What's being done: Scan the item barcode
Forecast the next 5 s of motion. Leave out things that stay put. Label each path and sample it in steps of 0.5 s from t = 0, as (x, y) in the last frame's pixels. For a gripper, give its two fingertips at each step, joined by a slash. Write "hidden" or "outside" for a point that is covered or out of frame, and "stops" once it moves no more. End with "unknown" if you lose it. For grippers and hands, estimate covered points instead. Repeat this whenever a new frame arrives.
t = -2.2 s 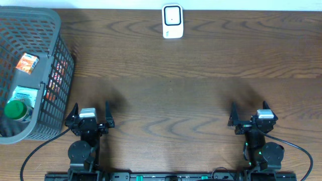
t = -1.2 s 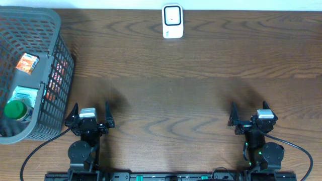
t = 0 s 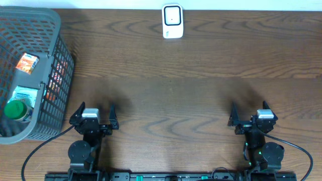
robot's left gripper: (84, 102)/(111, 103) (89, 102)/(116, 104) (94, 94)/(120, 98) (106, 88)/(130, 94) (94, 68)/(122, 71) (7, 63)/(42, 49) outside/(1, 65) outside/(7, 80) outside/(19, 96) (7, 118)/(27, 99) (9, 125)/(27, 106)

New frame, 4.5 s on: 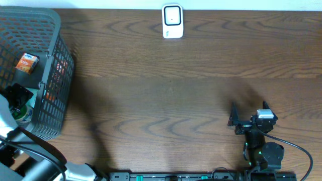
green-lidded jar: (19, 111) (19, 111) (19, 111) (18, 111) hidden (14, 42) (60, 42) (136, 42) (145, 76) (143, 83) (140, 90)
robot's left gripper: (7, 118)/(27, 99) (9, 125)/(27, 106) (12, 125)/(30, 107) (16, 123)/(28, 111) outside/(7, 88) outside/(3, 54) (53, 28)/(64, 20) (131, 40)/(145, 37) (136, 75)/(151, 72) (131, 87)/(146, 84) (133, 94)/(147, 90)

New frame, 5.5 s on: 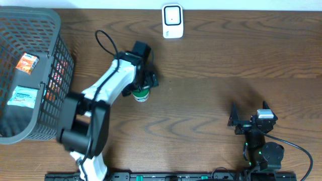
teal wipes packet: (23, 97) (23, 97) (23, 97) (23, 97) (23, 97) (23, 97) (23, 97) (23, 97) (26, 94) (73, 67) (132, 55)
robot's left gripper: (130, 89)/(152, 84) (100, 56)/(130, 49) (42, 52)/(76, 33) (35, 52)/(69, 31) outside/(23, 21) outside (5, 96)/(19, 75) (24, 100)/(36, 81) (29, 94)/(34, 87) outside (147, 48)/(156, 46)

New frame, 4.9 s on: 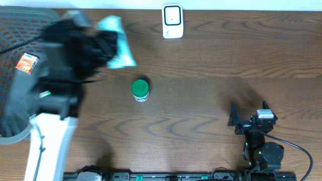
teal wipes packet: (115, 43) (171, 85) (168, 91) stops
small orange tissue pack: (27, 63) (27, 63) (27, 63) hidden (27, 63) hidden hidden hidden hidden hidden (187, 92)
robot's left gripper: (113, 37)/(120, 33) (167, 78)/(175, 78) (159, 69)/(183, 72) outside/(15, 20) outside/(17, 46) (15, 72)/(32, 55) (22, 72)/(37, 56) (26, 67)/(33, 60) (8, 24)/(18, 15) (172, 64)/(183, 66) (181, 82)/(203, 88)

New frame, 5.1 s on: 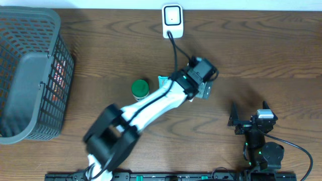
red snack bar: (58, 81) (58, 81) (58, 81) (58, 81) (58, 81) (59, 83) (57, 83) (20, 39) (127, 43) (197, 75) (208, 85)
robot's left gripper: (183, 76)/(205, 85) outside/(5, 3) outside/(19, 50) (26, 53)/(52, 52) (37, 67)/(60, 67) (47, 78)/(68, 77) (59, 80)/(60, 80) (12, 34)/(13, 34) (143, 35)/(144, 35) (205, 77)/(206, 78) (205, 84)/(206, 84)

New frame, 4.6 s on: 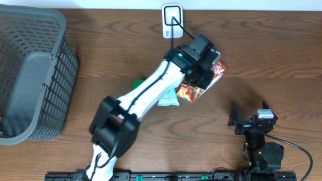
red snack bar: (207, 82) (209, 86) (217, 89) (207, 72) (205, 70) (201, 68) (200, 66) (199, 64) (189, 57) (171, 46) (167, 44)
robot's left gripper: (209, 80)/(210, 80) (204, 84)/(205, 84) (220, 88)/(221, 87) (210, 72)/(211, 72) (209, 71)/(209, 70) (207, 69)/(207, 68) (203, 65)/(204, 64) (203, 65)/(203, 64) (192, 57)/(193, 56) (172, 46)/(172, 45) (169, 44)/(169, 43)
robot's right gripper: (233, 103)/(261, 102) (233, 103)/(261, 102) (233, 103)/(261, 102) (234, 102)/(258, 103) (227, 115)/(245, 125) (230, 110)/(246, 122) (229, 109)/(245, 122) (222, 111)/(237, 121) stops

